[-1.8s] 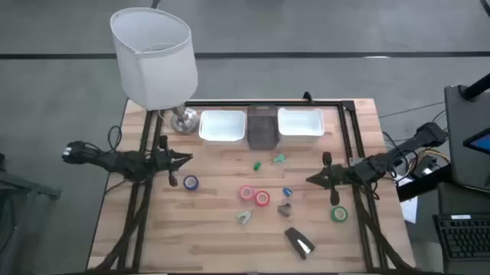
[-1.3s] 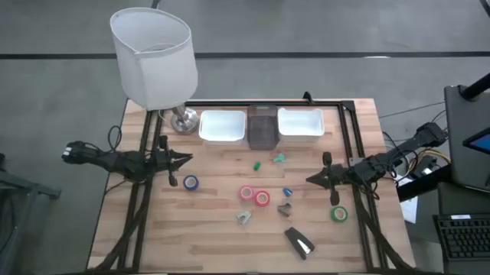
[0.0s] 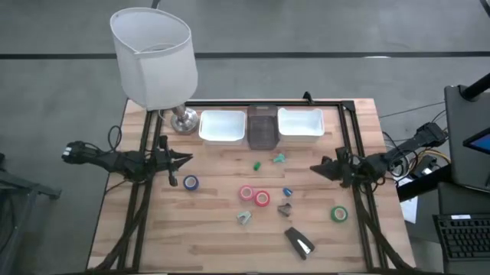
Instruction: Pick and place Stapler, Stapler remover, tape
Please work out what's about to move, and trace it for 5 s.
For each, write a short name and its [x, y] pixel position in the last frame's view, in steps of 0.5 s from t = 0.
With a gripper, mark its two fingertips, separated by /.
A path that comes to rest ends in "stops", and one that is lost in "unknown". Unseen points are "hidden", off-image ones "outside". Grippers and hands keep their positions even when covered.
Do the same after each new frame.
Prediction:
green tape roll: [339, 214] [339, 214] [339, 214] [339, 214] hidden hidden hidden [312, 199] [299, 142] [305, 121] [308, 121]
robot's right gripper: [310, 168]/[310, 168] [317, 204]/[317, 204] [336, 204]/[337, 199] [338, 207]/[339, 198] [342, 210]/[342, 202] [337, 212]/[338, 206] [334, 210]/[334, 208] [311, 197]/[312, 195] [297, 137]/[299, 136] [307, 117]/[309, 117] [309, 125]/[312, 124]

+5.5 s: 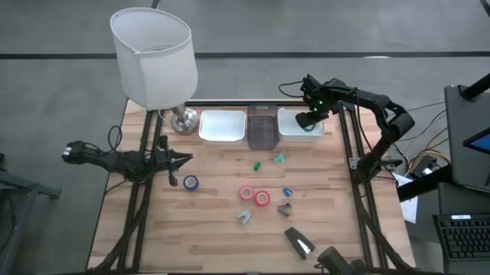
red tape roll: [262, 199] [262, 199] [262, 199] [262, 199] [262, 199] [262, 199] [262, 199] [263, 198] [265, 190] [277, 160] [292, 131]
robot's right gripper: [310, 125]/[314, 123] [310, 125]/[315, 122] [303, 117]/[307, 115] [283, 131]/[286, 129] [263, 157]/[265, 152] [261, 181]/[263, 173] [265, 196]/[266, 188] [265, 197]/[266, 192] [266, 191]/[266, 190] [278, 152]/[278, 150] [301, 121]/[302, 120]

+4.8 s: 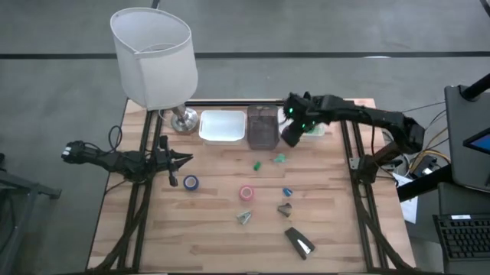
red tape roll: [289, 132] [296, 129] [304, 126] [310, 124] stops
robot's right gripper: [293, 130]/[294, 128] [309, 119]/[311, 118] [311, 121]/[313, 119] [313, 121]/[314, 120] [313, 121]/[316, 117] [296, 124]/[301, 119] [264, 157]/[266, 150] [249, 176]/[251, 169] [246, 189]/[247, 181] [244, 188]/[246, 179] [247, 192]/[248, 184]

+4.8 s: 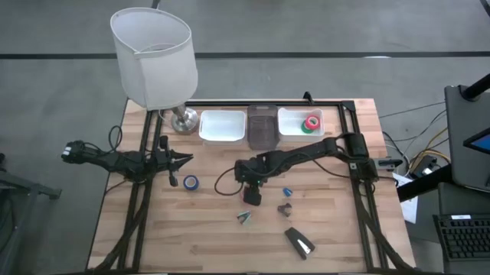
pink tape roll: [247, 192] [246, 188] [245, 184] hidden [291, 121] [291, 123] [292, 125] stops
robot's left gripper: [192, 156]/[192, 158] [192, 156]/[192, 158] [192, 156]/[192, 158] [192, 156]/[192, 158] [192, 156]/[192, 158] [192, 156]/[192, 158] [192, 156]/[192, 158] [192, 155]/[192, 156] [189, 148]/[189, 149] [187, 144]/[186, 144] [187, 145]/[186, 146]
robot's right gripper: [246, 192]/[248, 183] [247, 191]/[249, 185] [247, 185]/[248, 184] [256, 148]/[257, 146] [287, 115]/[289, 114] [302, 119]/[304, 118] [296, 121]/[298, 120] [294, 119]/[296, 118] [295, 123]/[297, 121] [293, 124]/[296, 121] [285, 115]/[291, 110]

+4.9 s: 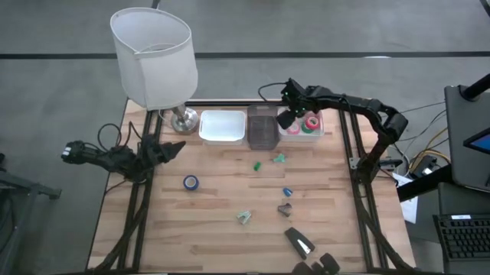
blue tape roll: [191, 183] [191, 183] [191, 183] [191, 183] [191, 183] [194, 183] [198, 185] [206, 158] [213, 134] [214, 130] [215, 130]
robot's left gripper: [187, 145]/[186, 145] [186, 143]/[183, 144] [178, 154]/[183, 157] [180, 165]/[188, 170] [182, 176]/[190, 181] [183, 178]/[189, 182] [195, 181]/[196, 181] [208, 149]/[210, 150] [209, 127]/[211, 129] [210, 124]/[212, 125] [212, 124]/[213, 126]
robot's right gripper: [287, 117]/[292, 113] [271, 106]/[277, 101] [258, 103]/[264, 97] [255, 99]/[261, 95] [254, 102]/[260, 97] [253, 104]/[259, 99] [249, 114]/[254, 109] [239, 131]/[237, 126] [233, 143]/[230, 137] [227, 139]/[226, 132] [220, 142]/[219, 134]

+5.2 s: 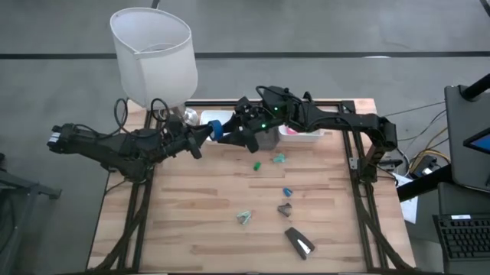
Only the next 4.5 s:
blue tape roll: [215, 130] [215, 130] [220, 130] [243, 127] [267, 123] hidden [292, 124] stops
robot's right gripper: [218, 141]/[216, 133] [217, 140]/[216, 135] [217, 136]/[217, 135] [242, 132]/[243, 131] [280, 117]/[281, 116] [291, 123]/[292, 122] [290, 131]/[291, 130] [290, 131]/[292, 130] [289, 132]/[293, 130] [287, 125]/[294, 120]

